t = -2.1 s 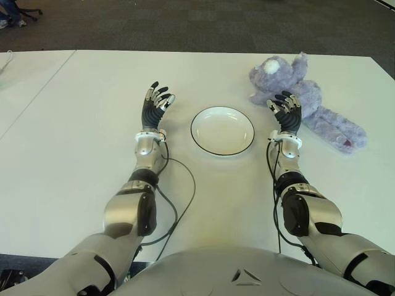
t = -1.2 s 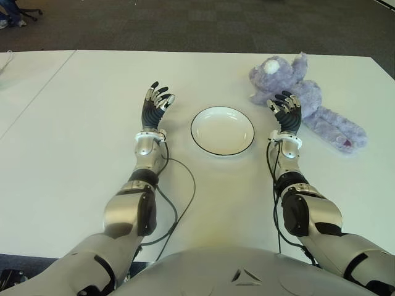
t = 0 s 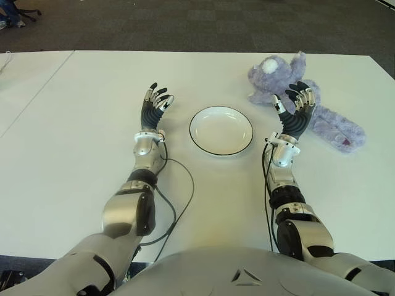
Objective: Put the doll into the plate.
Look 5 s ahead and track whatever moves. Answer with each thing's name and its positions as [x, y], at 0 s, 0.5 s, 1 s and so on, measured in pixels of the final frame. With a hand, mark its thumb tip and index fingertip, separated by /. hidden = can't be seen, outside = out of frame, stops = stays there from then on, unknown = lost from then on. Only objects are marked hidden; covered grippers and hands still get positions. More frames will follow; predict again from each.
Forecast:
right robot hand: [273, 95]/[299, 82] [285, 96]/[314, 84] [285, 103]/[320, 83] [283, 114]/[331, 88] [291, 111]/[343, 82] [299, 107]/[344, 75] [324, 102]/[361, 65] [356, 82]/[388, 49] [350, 86]/[377, 53] [339, 93]/[360, 62] [324, 97]/[340, 69]

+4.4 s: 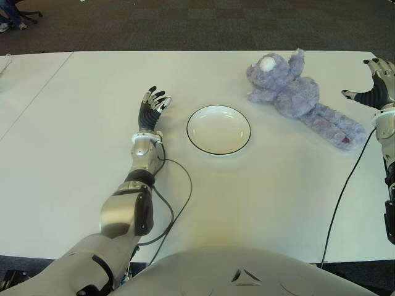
purple plush bunny: [301, 99] [298, 98] [295, 98] [293, 97] [293, 96] [293, 96] [294, 97] [294, 97] [295, 97] [296, 97] [298, 97]
right robot hand: [343, 92]/[364, 61] [327, 97]/[344, 68] [312, 101]/[324, 74] [299, 102]/[308, 77] [297, 92]/[305, 65] [296, 93]/[304, 67] [285, 108]/[292, 84] [282, 110]/[292, 86] [283, 112]/[295, 88] [285, 114]/[298, 91] [292, 115]/[304, 95]

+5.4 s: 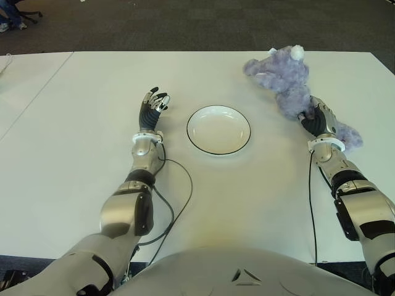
purple plush bunny: [300, 97] [301, 97] [301, 97] [300, 99] [300, 99] [298, 101] [296, 102] stops
right robot hand: [300, 115]/[309, 99] [301, 114]/[310, 99] [302, 115]/[311, 99] [305, 116]/[313, 97] [309, 113]/[315, 94] [317, 99]/[322, 79] [320, 95]/[323, 77] [323, 92]/[325, 76] [316, 98]/[319, 79] [301, 111]/[309, 86] [295, 115]/[306, 89]

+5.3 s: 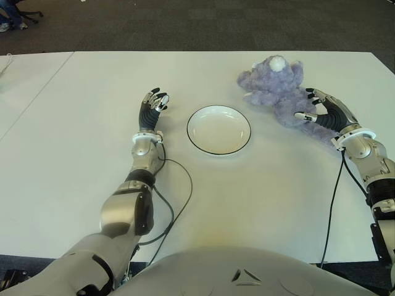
right robot hand: [295, 115]/[307, 89] [294, 116]/[305, 92] [292, 123]/[307, 101] [296, 128]/[314, 108] [298, 130]/[315, 111] [300, 131]/[315, 111] [302, 131]/[316, 112] [307, 129]/[318, 112] [311, 127]/[320, 112] [315, 126]/[323, 111] [318, 125]/[326, 111]

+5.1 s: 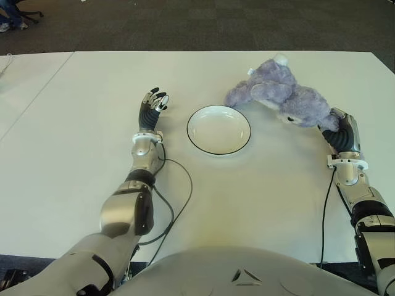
purple plush bunny: [296, 106] [295, 99] [290, 91] [285, 83] [276, 84] [272, 84] [266, 85] [255, 83] [243, 77] [235, 80] [220, 79]
right robot hand: [318, 125]/[327, 111] [321, 119]/[330, 102] [320, 111]/[328, 90] [319, 104]/[327, 79] [315, 101]/[323, 74] [312, 100]/[319, 72] [306, 101]/[312, 72] [295, 96]/[299, 68] [283, 89]/[287, 62] [275, 90]/[279, 63] [262, 89]/[264, 62]

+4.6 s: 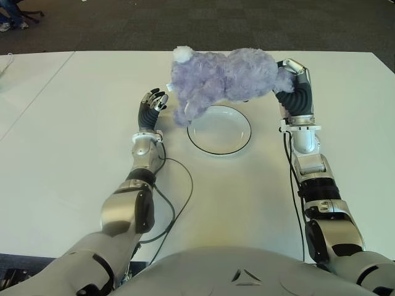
purple plush bunny: [234, 81] [215, 78] [210, 85] [204, 91] [207, 97] [213, 101] [220, 101] [229, 97] [235, 93] [240, 90] [228, 93]
right robot hand: [273, 91]/[277, 64] [257, 89]/[260, 61] [249, 98]/[253, 75] [240, 108]/[246, 89] [238, 116]/[247, 98] [240, 119]/[249, 101] [246, 117]/[254, 101] [257, 111]/[266, 100] [263, 109]/[274, 99] [267, 108]/[278, 98] [259, 114]/[266, 98]

